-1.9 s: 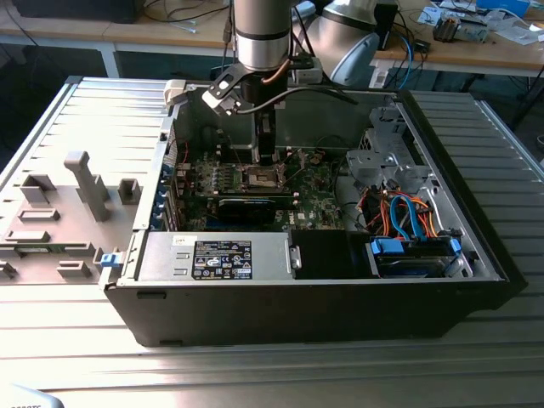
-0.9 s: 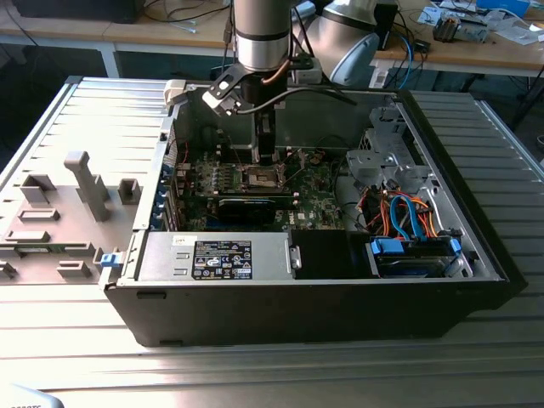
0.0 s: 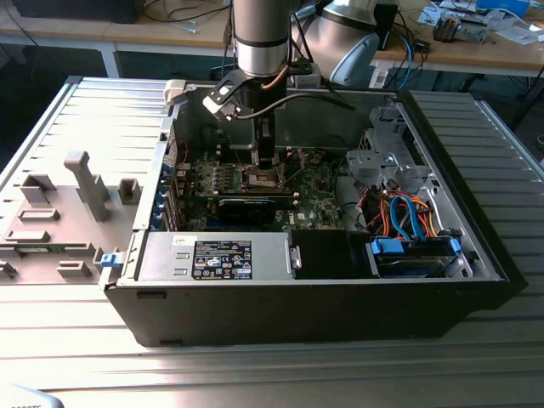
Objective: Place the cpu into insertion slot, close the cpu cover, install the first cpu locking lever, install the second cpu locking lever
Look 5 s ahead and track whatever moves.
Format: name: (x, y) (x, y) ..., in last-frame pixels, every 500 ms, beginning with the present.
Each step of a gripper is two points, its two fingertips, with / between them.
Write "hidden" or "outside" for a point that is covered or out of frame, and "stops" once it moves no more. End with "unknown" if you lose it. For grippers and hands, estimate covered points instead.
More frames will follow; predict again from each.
square silver CPU: (265, 159) (265, 160) (264, 161) (264, 163) (264, 167) (264, 169) stops
gripper: (265, 168)/(264, 153) (265, 168)/(264, 153) (265, 169)/(264, 154) (265, 171)/(263, 157) (264, 176)/(263, 161) (264, 177)/(263, 162) (264, 177)/(263, 162) (263, 177)/(262, 162) (262, 177)/(261, 162) (262, 180)/(261, 165) (262, 181)/(261, 167)

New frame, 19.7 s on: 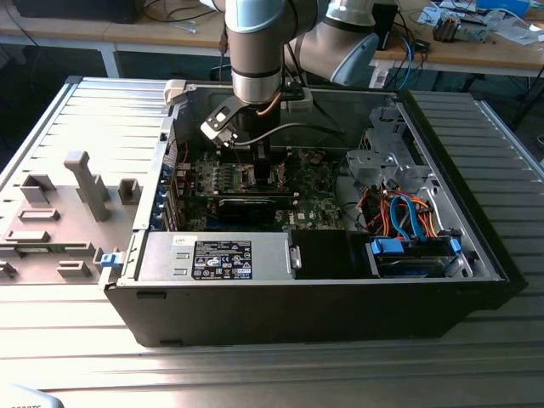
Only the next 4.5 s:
gripper: (262, 185)/(259, 167) (262, 185)/(259, 167) (262, 182)/(260, 164) (262, 178)/(260, 162) (262, 177)/(261, 169) (262, 176)/(262, 174) (262, 172)/(262, 169) (263, 164)/(262, 164) (263, 161)/(263, 160) (263, 158)/(263, 158)

